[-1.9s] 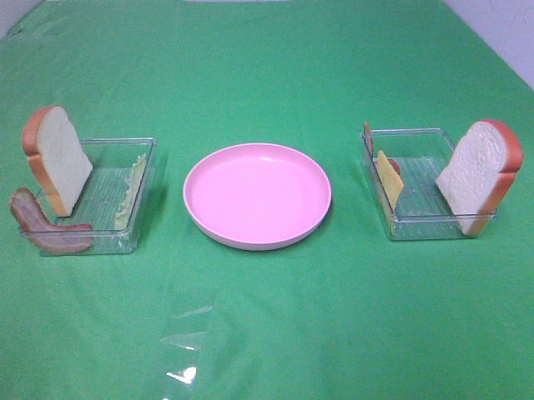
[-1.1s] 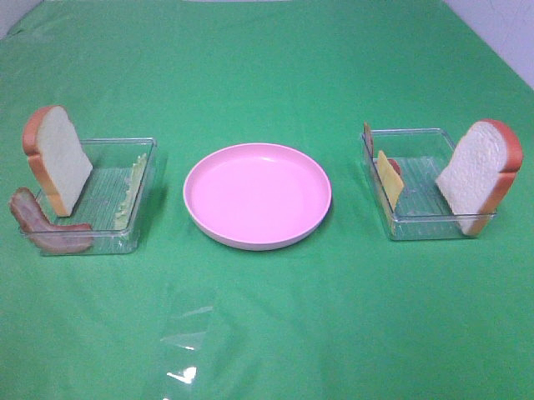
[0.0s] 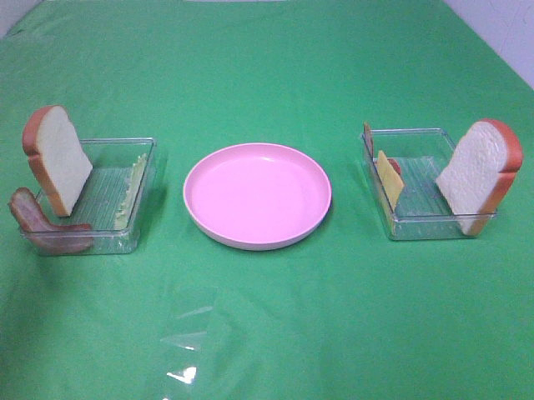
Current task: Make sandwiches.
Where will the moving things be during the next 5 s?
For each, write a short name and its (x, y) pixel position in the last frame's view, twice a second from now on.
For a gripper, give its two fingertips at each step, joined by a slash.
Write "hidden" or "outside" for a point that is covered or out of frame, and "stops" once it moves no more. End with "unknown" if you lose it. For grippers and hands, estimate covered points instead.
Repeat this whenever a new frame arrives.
white bread slice: (58, 160) (58, 160) (58, 160) (58, 160) (58, 160) (59, 161) (58, 158) (41, 102) (94, 63) (170, 51) (235, 105)
left gripper: outside (0, 117)/(29, 123) (13, 134)/(79, 141) (20, 140)/(87, 150) (25, 142)/(79, 154) (36, 143)/(65, 156) (37, 141)/(63, 153) (18, 83)/(43, 93) (69, 46)/(93, 49) (147, 37)/(168, 34) (214, 100)/(235, 98)

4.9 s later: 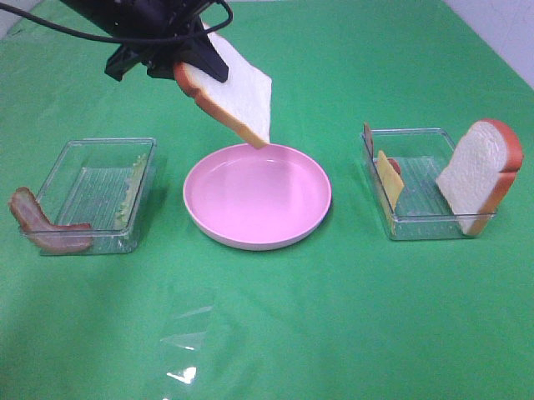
white bread slice: (226, 88) (260, 154) (268, 168) (271, 177) (266, 183) (257, 189) (248, 195) stops
pale green lettuce leaf: (131, 193) (131, 193) (131, 193) (131, 193) (131, 193) (131, 193) (131, 193) (131, 193) (131, 193) (131, 193) (136, 168)
left gripper: (204, 82)/(226, 81) (242, 147)/(261, 145) (249, 162)/(268, 159) (252, 171)/(271, 166) (233, 169)/(259, 166) (162, 154)/(213, 160) (91, 139)/(166, 153) (99, 166)/(173, 182) (122, 184)/(159, 192) (126, 186)/(153, 192) (128, 156)/(146, 161)

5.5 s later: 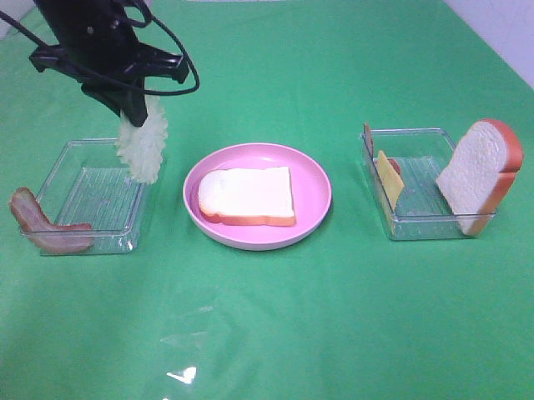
pale green lettuce leaf: (142, 139) (234, 126) (290, 144) (288, 169) (273, 181) (264, 184) (259, 188) stops
left gripper: (130, 122)/(139, 127) (226, 115)/(235, 116) (285, 138)/(294, 138) (284, 163)/(291, 163) (259, 171)/(266, 172) (238, 171)/(250, 173) (156, 131)/(228, 152) (59, 157)/(108, 173) (2, 178)/(40, 190) (6, 192)/(47, 201) (10, 206)/(55, 213)

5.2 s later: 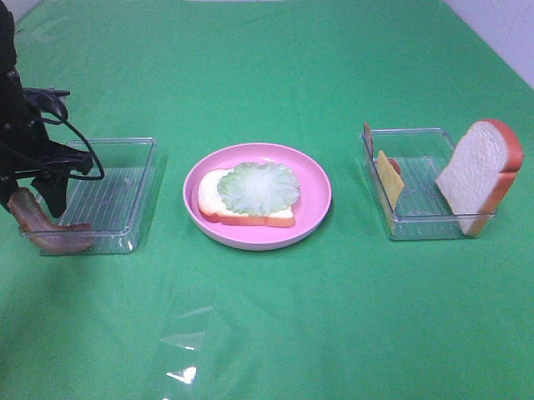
bacon strip: (45, 227) (49, 226) (61, 190) (124, 114) (270, 112) (303, 152) (292, 180) (256, 189) (251, 190) stops
left gripper: (12, 212)/(58, 217) (28, 208)/(40, 212) (38, 167)/(47, 171) (104, 92)/(112, 94) (256, 95)/(264, 96) (294, 139)/(302, 139) (272, 164)/(280, 166) (228, 173)/(236, 175) (197, 149)/(229, 160) (116, 105)/(173, 127) (24, 89)/(47, 104)

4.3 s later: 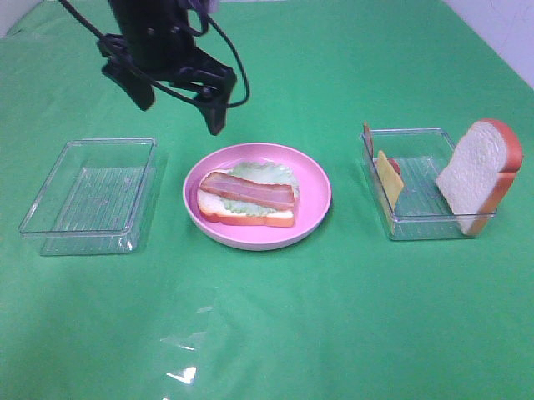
left gripper: (146, 110)/(215, 135) (55, 94)/(89, 112) (0, 85)/(13, 98) outside outside outside outside outside outside outside outside
right gripper: outside outside outside outside outside outside outside outside outside (394, 17)/(478, 23) (367, 52)/(444, 56)

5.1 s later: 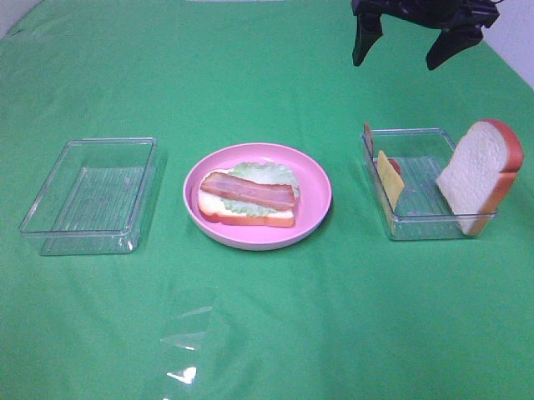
bacon strip: (376, 155) (376, 155) (376, 155) (376, 155) (376, 155) (377, 155) (377, 150) (361, 124) (322, 89) (240, 114) (222, 150)
right gripper: (356, 66)/(431, 69) (341, 109)/(409, 113) (335, 135)/(399, 139) (346, 143)/(388, 145) (353, 145)/(383, 146) (361, 146)/(377, 147) (368, 138)/(374, 139) (362, 106)/(368, 108) (328, 64)/(333, 68) (243, 96)/(248, 102) (219, 136)/(223, 142)

